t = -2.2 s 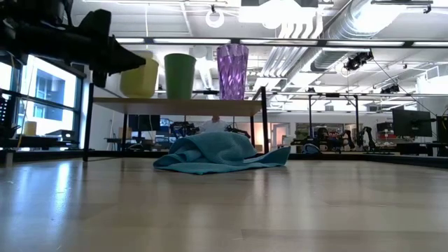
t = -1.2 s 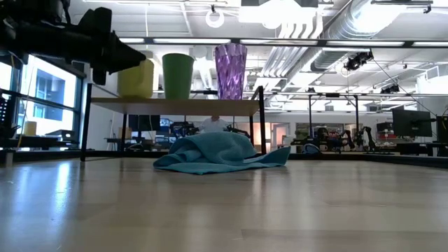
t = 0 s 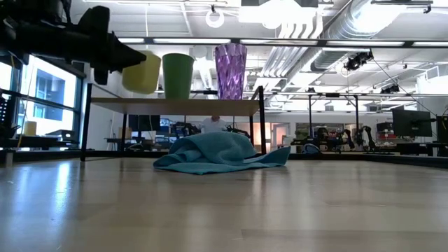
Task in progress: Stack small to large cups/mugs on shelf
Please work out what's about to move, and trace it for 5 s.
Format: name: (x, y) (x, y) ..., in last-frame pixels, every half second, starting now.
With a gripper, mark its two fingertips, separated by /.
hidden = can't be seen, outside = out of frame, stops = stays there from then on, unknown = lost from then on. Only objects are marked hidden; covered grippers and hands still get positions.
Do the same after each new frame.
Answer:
yellow mug: (141, 72) (144, 72) (132, 72) (123, 83) (123, 98) (131, 106) (136, 108) (141, 112) (150, 127) (150, 129) (150, 131)
robot's left gripper: (146, 59)/(146, 59) (147, 51)/(147, 51) (126, 50)/(126, 50) (106, 62)/(106, 62) (112, 75)/(112, 75) (114, 80)/(114, 80) (115, 70)/(114, 69) (89, 82)/(89, 82) (98, 97)/(98, 97) (118, 110)/(101, 100) (98, 162)/(68, 150)

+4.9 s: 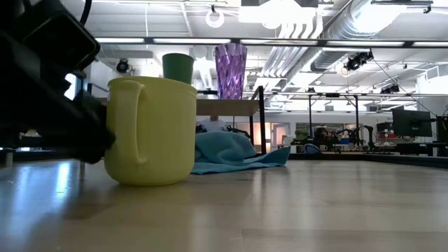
yellow mug: (150, 131) (150, 131) (150, 131) (150, 131) (150, 131) (150, 131) (150, 131) (149, 130) (147, 129) (136, 128) (131, 104)
robot's left gripper: (108, 141)/(78, 126) (93, 134)/(71, 121) (108, 104)/(98, 96) (134, 65)/(127, 58) (147, 83)/(140, 77) (156, 78)/(147, 71) (173, 91)/(165, 85) (168, 100)/(159, 94) (168, 112)/(159, 107) (169, 109)/(168, 109) (164, 104)/(164, 104)

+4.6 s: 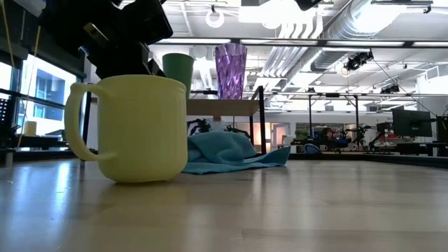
yellow mug: (134, 128) (130, 98) (133, 64) (134, 52) (132, 53) (130, 56) (129, 64) (129, 71) (135, 80) (137, 81) (138, 82)
robot's left gripper: (169, 109)/(168, 109) (163, 98)/(163, 98) (157, 63)/(157, 63) (149, 41)/(149, 41) (140, 45)/(140, 45) (137, 47)/(137, 47) (135, 55)/(135, 55) (134, 61)/(134, 61) (140, 71)/(140, 71) (140, 75)/(140, 74) (142, 74)/(142, 74)
robot's right gripper: outside outside outside outside outside outside outside outside outside outside outside/(275, 1)

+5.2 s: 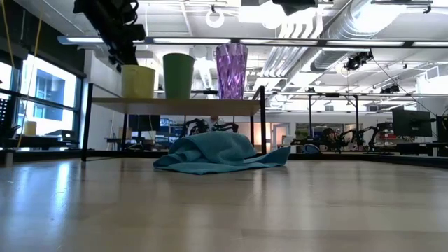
robot's left gripper: (141, 76)/(141, 76) (140, 78)/(140, 78) (139, 78)/(139, 78) (138, 79)/(138, 79) (139, 81)/(139, 81) (132, 83)/(132, 83) (132, 83)/(132, 83) (134, 82)/(134, 82) (135, 81)/(135, 82) (137, 79)/(137, 80) (139, 81)/(138, 83)
robot's right gripper: outside/(276, 0) outside outside outside outside outside outside outside stops

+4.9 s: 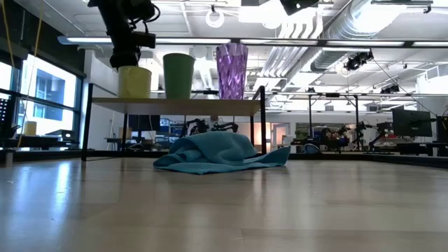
robot's left gripper: (139, 81)/(138, 83) (139, 81)/(139, 83) (140, 76)/(140, 78) (138, 67)/(138, 69) (147, 18)/(148, 17) outside outside outside outside outside (141, 1)/outside

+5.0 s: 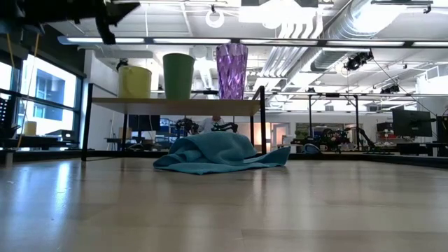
robot's left gripper: (141, 1)/outside (148, 0)/outside outside outside outside (107, 0)/outside (104, 10)/(102, 5) (106, 15)/(104, 11) (103, 4)/outside (104, 10)/(103, 5) (104, 11)/(103, 7)

